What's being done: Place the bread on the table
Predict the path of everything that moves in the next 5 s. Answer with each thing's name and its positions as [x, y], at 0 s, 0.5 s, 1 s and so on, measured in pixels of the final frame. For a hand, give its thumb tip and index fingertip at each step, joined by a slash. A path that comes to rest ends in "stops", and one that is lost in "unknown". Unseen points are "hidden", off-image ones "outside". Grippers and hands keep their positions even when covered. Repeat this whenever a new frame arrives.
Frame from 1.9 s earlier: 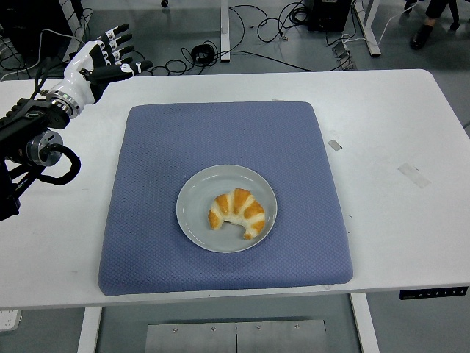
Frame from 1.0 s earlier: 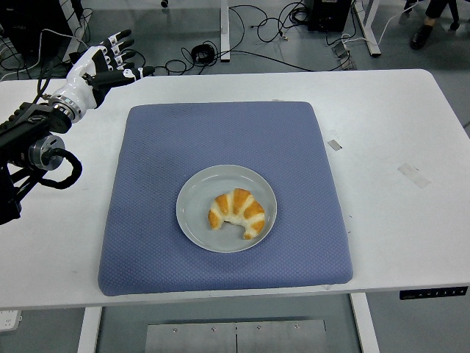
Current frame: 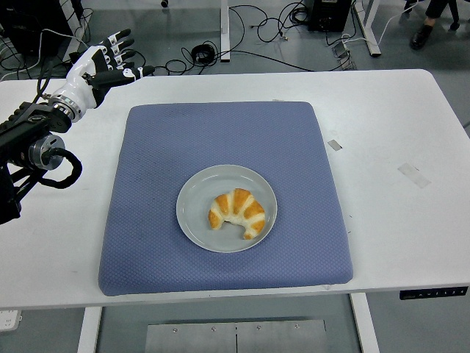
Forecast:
black and white robot hand: [154, 69]/[130, 31] [165, 75]/[144, 33] [205, 73]/[195, 15] [225, 107]/[232, 42] [231, 150]/[258, 86] [225, 191]/[266, 135] [223, 218]/[270, 167] [227, 225]/[271, 176] [233, 230]/[273, 180] [235, 232]/[274, 183] [236, 229]/[272, 190]

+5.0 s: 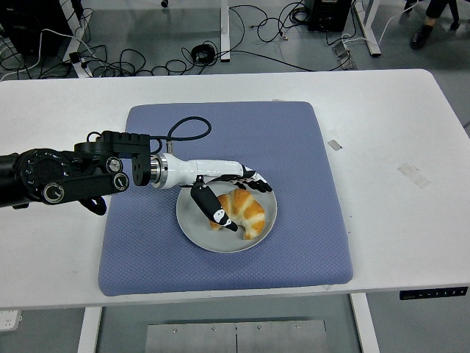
croissant: [237, 212] [237, 214] [235, 216] [231, 217] [229, 205] [212, 165] [178, 145] [160, 143] [150, 146] [146, 151] [147, 153]
pale green plate: [226, 209] [226, 211] [224, 213] [218, 217] [215, 220] stops
black and white robot hand: [236, 229]/[272, 190] [242, 230]/[272, 202] [242, 227]/[269, 204] [238, 221]/[260, 205] [237, 207]/[255, 193] [220, 165]/[234, 150] [186, 142]/[197, 126] [167, 139]/[176, 123] [157, 143]/[165, 127] [154, 147]/[162, 130] [153, 150]/[162, 129]

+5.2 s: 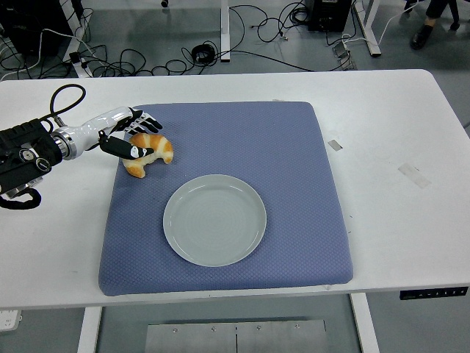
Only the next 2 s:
black and white robot hand: [153, 151]/[162, 128] [152, 151]/[161, 114] [154, 100]/[148, 49] [135, 54]/[115, 12] [108, 32]/[82, 1]

